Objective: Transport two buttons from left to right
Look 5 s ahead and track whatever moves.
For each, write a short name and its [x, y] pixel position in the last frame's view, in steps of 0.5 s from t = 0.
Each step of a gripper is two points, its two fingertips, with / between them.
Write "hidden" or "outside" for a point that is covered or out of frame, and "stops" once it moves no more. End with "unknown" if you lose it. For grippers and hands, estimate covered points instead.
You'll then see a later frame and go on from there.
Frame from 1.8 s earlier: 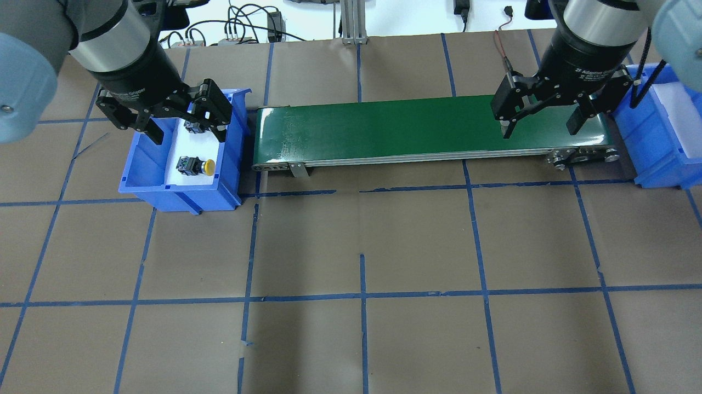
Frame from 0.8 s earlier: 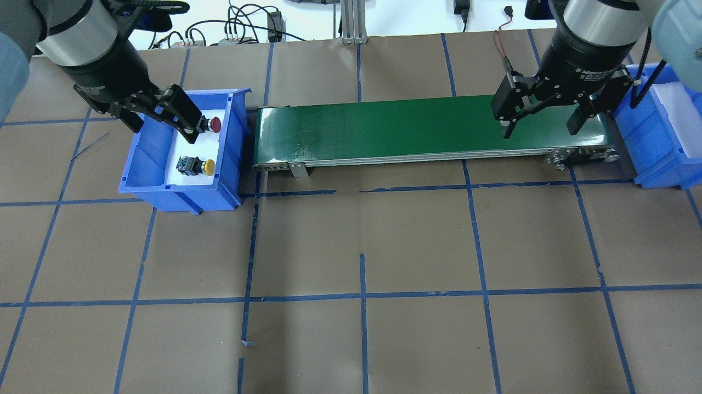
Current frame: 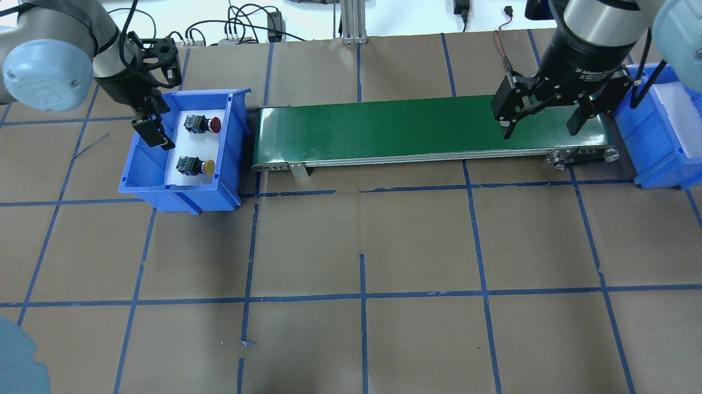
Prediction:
yellow-capped push button: [195, 166] [195, 166] [195, 166] [195, 166] [195, 165] [185, 143] [203, 120] [241, 111] [307, 120] [322, 132] [327, 135]
robot's left gripper: [166, 113]/[171, 146] [182, 119]/[174, 151] [189, 139]/[177, 169] [194, 153]/[183, 180] [194, 156]/[187, 175] [182, 139]/[178, 153] [190, 117]/[190, 133] [254, 105]/[255, 120] [301, 115]/[301, 130] [313, 125]/[313, 139] [305, 124]/[306, 147]
robot's right gripper: [507, 134]/[568, 131] [507, 134]/[568, 131] [507, 135]/[568, 132] [507, 137]/[568, 134] [507, 138]/[568, 135] [507, 138]/[567, 135] [507, 138]/[567, 135] [506, 139]/[567, 135] [504, 139]/[564, 136] [484, 143]/[546, 139] [473, 131]/[534, 126]

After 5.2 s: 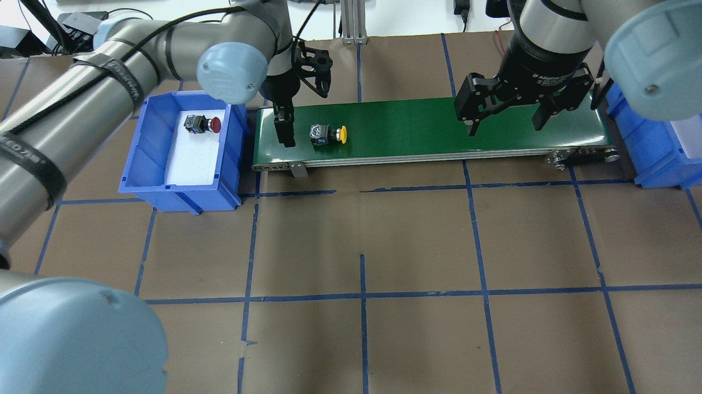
yellow-capped push button: [328, 135] [333, 134] [339, 134] [344, 134] [349, 134] [355, 133] [362, 132] [367, 132] [374, 132] [380, 131] [385, 131]
red-capped push button: [202, 125] [202, 125] [202, 125] [202, 125] [202, 125] [202, 125] [202, 125] [196, 116] [201, 111] [228, 116] [265, 125]
robot's left gripper: [288, 112]/[289, 144] [201, 87]/[203, 118] [190, 97]/[185, 126] [202, 100]/[195, 128] [204, 104]/[198, 132] [210, 110]/[204, 136] [212, 114]/[206, 139] [206, 114]/[204, 125] [191, 102]/[190, 114] [259, 108]/[259, 120] [290, 123]/[289, 135]

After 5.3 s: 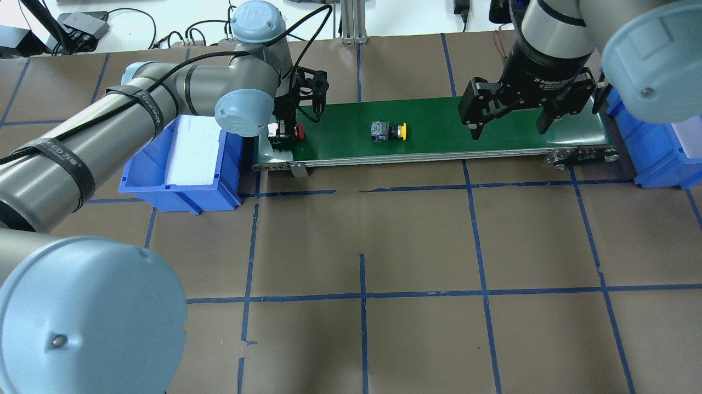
yellow-capped push button: [388, 131] [394, 131] [401, 131] [406, 131] [412, 130] [418, 129] [424, 129] [430, 129] [435, 129] [443, 128] [449, 128]
red-capped push button: [286, 131] [291, 131] [296, 131] [303, 131] [309, 131] [315, 130] [320, 130] [326, 130] [329, 130] [337, 129] [344, 129]
robot's left gripper: [293, 126]/[292, 139] [285, 108]/[283, 142] [246, 121]/[250, 161] [193, 155]/[227, 188] [173, 137]/[229, 143] [178, 129]/[234, 129] stops
robot's right gripper: [477, 134]/[537, 130] [478, 135]/[538, 131] [480, 136]/[540, 131] [480, 131]/[539, 124] [493, 117]/[553, 111] [496, 117]/[555, 112] [486, 126]/[537, 114] [463, 126]/[497, 104] [480, 123]/[497, 90] [479, 123]/[483, 87] [473, 135]/[471, 101]

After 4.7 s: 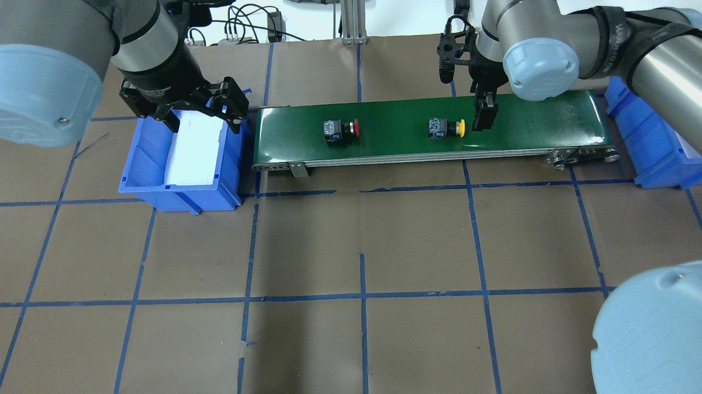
yellow-capped push button: [446, 128] [452, 128] [458, 128] [465, 128] [470, 127] [474, 125] [516, 95] [576, 67] [664, 73] [680, 101] [680, 119]
red-capped push button: [341, 129] [347, 129] [352, 129] [358, 129] [365, 129] [370, 128] [375, 128] [380, 127] [387, 127] [392, 127] [396, 127]
robot's right gripper: [477, 129]/[476, 93] [470, 134]/[468, 101] [466, 138]/[463, 107] [465, 140]/[462, 110] [466, 141]/[461, 114] [467, 134]/[465, 120] [493, 111]/[492, 96] [580, 68]/[578, 51] [670, 83]/[665, 67] [682, 108]/[676, 92] [682, 112]/[673, 91]

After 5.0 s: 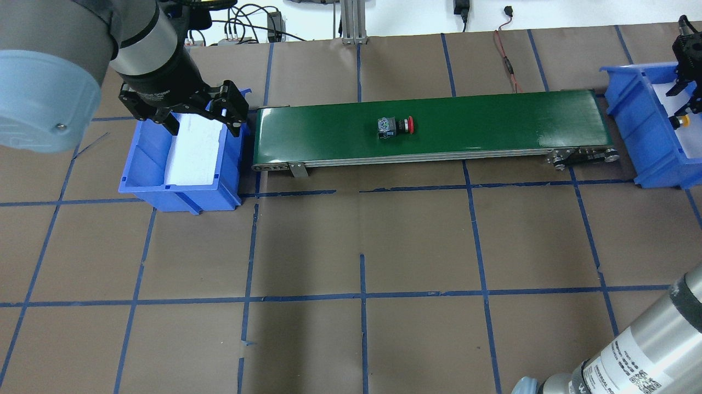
yellow-capped push button: [680, 119] [681, 131] [682, 142] [682, 142] hidden hidden hidden hidden hidden hidden hidden
red-capped push button: [396, 127] [403, 126] [409, 126] [416, 125] [420, 125] [424, 125] [432, 124] [437, 124] [442, 124] [447, 124] [452, 123]
robot's right gripper: [682, 112]/[673, 91] [648, 94]/[640, 64] [546, 98]/[538, 68] [495, 122]/[490, 90] [465, 129]/[463, 96] [461, 133]/[456, 102] [468, 132]/[464, 102] stops

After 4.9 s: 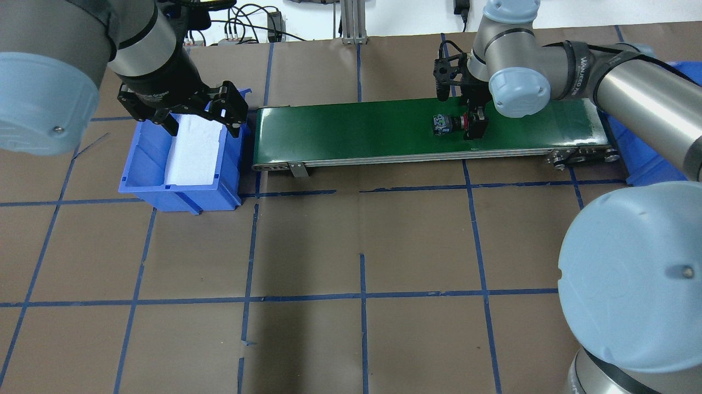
red-capped push button: [451, 124] [457, 123] [463, 123] [470, 123] [475, 123] [480, 123] [490, 117] [528, 89] [595, 76] [661, 63] [684, 77]
robot's right gripper: [469, 138]/[465, 106] [468, 139]/[464, 107] [468, 139]/[464, 108] [468, 140]/[464, 108] [468, 140]/[465, 112] [473, 135]/[472, 121] [477, 133]/[475, 119] [520, 101]/[520, 86] [618, 69]/[619, 52] [672, 72]/[671, 56] [675, 89]/[672, 74]

